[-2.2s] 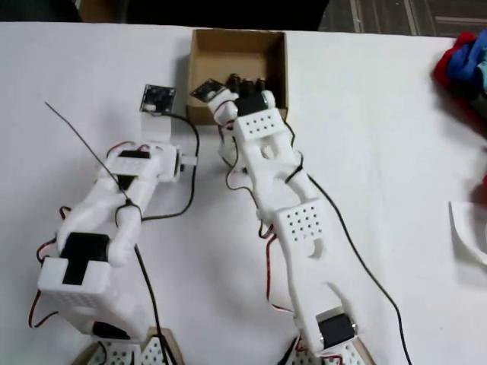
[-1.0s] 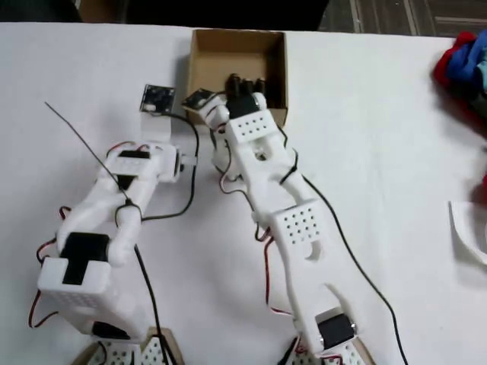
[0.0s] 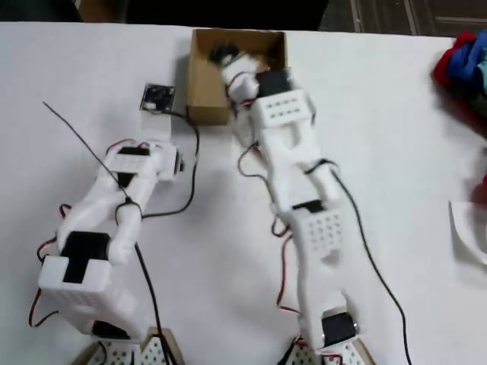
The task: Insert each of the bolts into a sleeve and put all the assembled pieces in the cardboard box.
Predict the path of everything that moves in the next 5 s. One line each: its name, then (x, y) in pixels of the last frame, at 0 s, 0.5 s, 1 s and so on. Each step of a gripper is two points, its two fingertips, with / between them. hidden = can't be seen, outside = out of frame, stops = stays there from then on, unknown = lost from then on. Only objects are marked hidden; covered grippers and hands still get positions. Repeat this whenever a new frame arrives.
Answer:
copper bolt: (268, 161) (268, 161) (268, 161) (268, 161) (268, 161) hidden hidden hidden hidden hidden (204, 125)
left gripper: (159, 170)/(152, 170) (204, 159)/(196, 160) (250, 148)/(240, 151) (254, 150)/(242, 156) (259, 152)/(243, 162) (249, 165)/(234, 169) (234, 181)/(222, 178) (220, 198)/(211, 186) (220, 194)/(214, 186) (224, 157)/(216, 151) (210, 119)/(199, 115)
right gripper: (257, 128)/(266, 122) (317, 131)/(327, 128) (376, 135)/(388, 135) (398, 140)/(411, 142) (421, 146)/(434, 148) (399, 158)/(411, 159) (365, 171)/(376, 171) (332, 184)/(342, 184) (324, 187)/(333, 186) (316, 187)/(326, 185) (304, 180)/(315, 177)

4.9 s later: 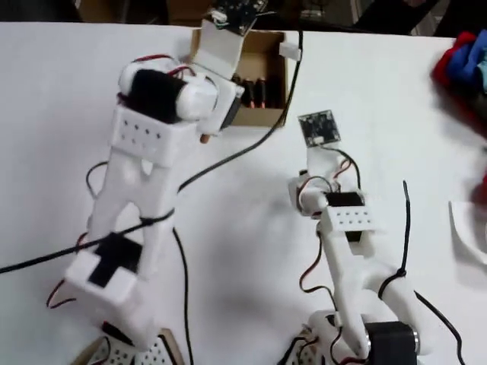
black sleeve: hidden hidden (291, 182) (270, 182) (270, 181) (281, 176) (278, 173) stops
copper bolt: (207, 127) (193, 115) (179, 103) (221, 117) (240, 122) (261, 129) (262, 129) (262, 129) (263, 129) (274, 138) (272, 142)
left gripper: (212, 121)/(202, 117) (199, 110)/(187, 106) (186, 100)/(172, 94) (227, 119)/(213, 107) (244, 114)/(230, 109) (269, 120)/(254, 115) (269, 120)/(254, 116) (270, 120)/(255, 115) (271, 119)/(255, 115) (282, 130)/(266, 124) (281, 135)/(264, 129)
right gripper: (306, 179)/(317, 177) (295, 182)/(307, 179) (284, 186)/(297, 180) (262, 184)/(276, 177) (262, 182)/(276, 176) (273, 174)/(288, 170) (270, 172)/(286, 167) stops

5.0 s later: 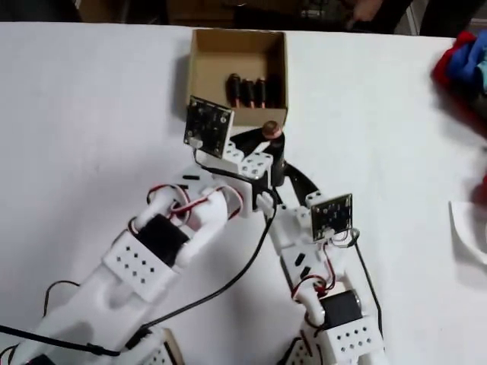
copper bolt: (272, 142) (272, 144) (272, 151) (276, 156) (281, 162) (284, 160) (286, 158) (284, 165) (280, 168) (277, 170) hidden
left gripper: (281, 135)/(264, 129) (279, 138)/(263, 132) (277, 146)/(262, 139) (283, 152)/(268, 143) (288, 159)/(274, 150) (293, 157)/(277, 148) (294, 155)/(280, 145) (291, 162)/(277, 151) (287, 163)/(274, 153) (286, 162)/(268, 149) (288, 151)/(266, 136)

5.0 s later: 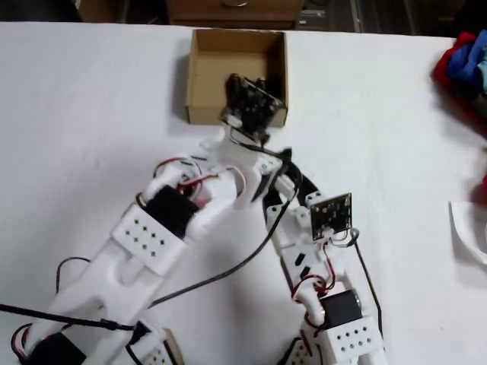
black sleeve: (277, 173) (288, 178) (286, 132) (285, 105) hidden hidden (221, 82) (219, 84) (216, 87) (210, 91) (204, 94)
copper bolt: hidden (288, 175) (286, 130) (279, 81) (263, 53) (243, 66) (224, 79) (219, 84) (216, 87) (210, 91) (204, 94)
left gripper: (288, 151)/(266, 136) (181, 87)/(154, 85) (159, 119)/(138, 117) (137, 148)/(121, 146) (124, 165)/(110, 163) (124, 168)/(111, 166) (124, 171)/(111, 168) (124, 172)/(111, 170) (125, 171)/(112, 169) (127, 165)/(113, 162) (128, 158)/(114, 156)
right gripper: (269, 172)/(286, 167) (280, 174)/(297, 172) (279, 131)/(294, 128) (272, 85)/(286, 82) (256, 58)/(270, 57) (237, 68)/(251, 68) (218, 79)/(231, 79) (213, 84)/(226, 84) (217, 84)/(231, 85) (249, 77)/(263, 78) (281, 70)/(296, 70)

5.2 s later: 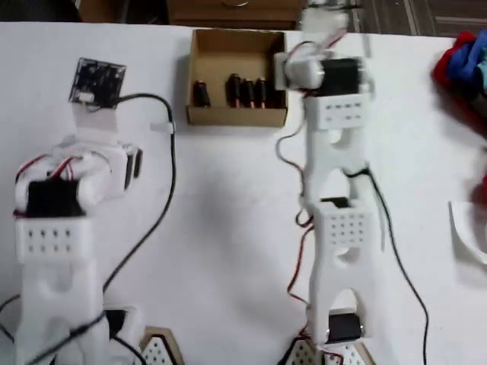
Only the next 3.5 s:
left gripper: (129, 155)/(115, 153) (134, 186)/(120, 184) (146, 213)/(135, 211) (148, 231)/(138, 229) (150, 248)/(140, 246) (151, 255)/(141, 252) (150, 253)/(140, 251) (150, 251)/(139, 249)
right gripper: (294, 67)/(309, 67) (336, 101)/(350, 103) (357, 182)/(368, 186) (341, 205)/(351, 206) (325, 227)/(335, 227) (312, 241)/(322, 240) (317, 246)/(327, 245) (324, 246)/(334, 246)

